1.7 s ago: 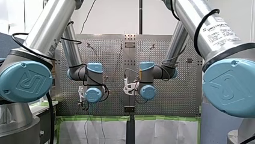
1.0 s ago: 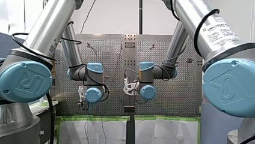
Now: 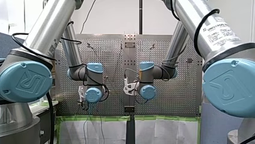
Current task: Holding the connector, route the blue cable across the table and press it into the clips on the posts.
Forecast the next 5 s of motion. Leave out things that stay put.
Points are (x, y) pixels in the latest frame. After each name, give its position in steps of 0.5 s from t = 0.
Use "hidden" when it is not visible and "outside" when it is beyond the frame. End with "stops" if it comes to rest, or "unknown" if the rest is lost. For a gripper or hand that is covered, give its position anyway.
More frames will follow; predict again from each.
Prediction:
thin blue cable with connector: (100, 117) (100, 117) (100, 117) (100, 117) (100, 117) (100, 117) (100, 117) (98, 117) (97, 117) (98, 114) (97, 107)
robot's left gripper: (104, 87) (104, 87) (104, 87) (104, 87) (104, 87) (104, 87) (104, 87) (98, 87) (98, 87) (102, 79) (101, 68)
robot's right gripper: (136, 86) (136, 86) (136, 86) (136, 86) (136, 86) (136, 87) (135, 97) (135, 97) (135, 97) (133, 89) (127, 70)

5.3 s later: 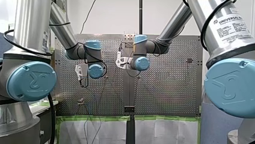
thin blue cable with connector: (95, 103) (91, 98) (89, 95) (88, 92) (84, 90) (83, 89) (83, 89) (83, 89) (82, 89) (80, 89) (79, 88)
robot's left gripper: (98, 65) (93, 57) (90, 54) (88, 48) (85, 45) (82, 42) (79, 43) (82, 43) (82, 47) (82, 48) (80, 47)
robot's right gripper: (126, 64) (121, 63) (118, 56) (115, 51) (112, 46) (109, 48) (109, 51) (109, 49) (109, 48) (111, 48) (112, 45)

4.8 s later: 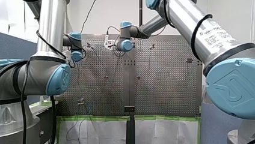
thin blue cable with connector: (79, 89) (78, 88) (78, 87) (77, 86) (77, 85) (76, 84) (76, 85) (76, 87) (76, 89) stops
robot's left gripper: (81, 48) (78, 47) (77, 52) (77, 51) (77, 53) (77, 55) (74, 56) (73, 57) (75, 59) (79, 58) (83, 52)
robot's right gripper: (112, 47) (112, 43) (114, 42) (115, 39) (116, 34) (116, 31) (115, 38) (111, 42) (112, 51) (114, 53) (114, 53)

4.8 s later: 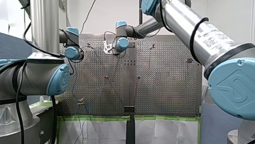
thin blue cable with connector: (77, 89) (77, 89) (77, 89) (77, 88) (77, 88) (77, 88) (80, 89) (83, 90) (85, 92) (85, 94) (85, 96)
robot's left gripper: (81, 55) (85, 51) (90, 46) (94, 46) (96, 46) (97, 47) (96, 47) (94, 52) (92, 63) (93, 70) (94, 73)
robot's right gripper: (114, 53) (114, 51) (113, 49) (113, 48) (113, 47) (113, 48) (113, 48) (112, 54) (113, 63) (113, 71) (114, 74)

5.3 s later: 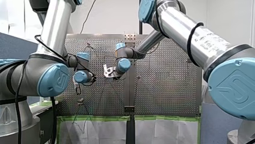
robot's left gripper: (95, 77) (96, 81) (97, 79) (97, 82) (97, 78) (99, 78) (99, 73) (98, 75) (97, 78) (97, 73) (99, 79)
robot's right gripper: (114, 78) (116, 79) (118, 79) (117, 78) (118, 77) (121, 76) (124, 76) (125, 75) stops

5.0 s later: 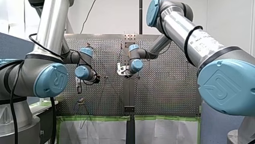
thin blue cable with connector: (88, 95) (89, 95) (89, 95) (89, 95) (89, 95) (89, 95) (89, 95) (89, 95) (90, 94) (90, 94) (91, 91)
robot's left gripper: (99, 79) (107, 73) (114, 72) (114, 74) (113, 76) (116, 78) (118, 74) (115, 76) (114, 76) (114, 77) (113, 75)
robot's right gripper: (126, 76) (127, 76) (128, 76) (129, 76) (128, 76) (128, 76) (128, 76) (128, 76) (128, 76) (128, 74) (129, 65)

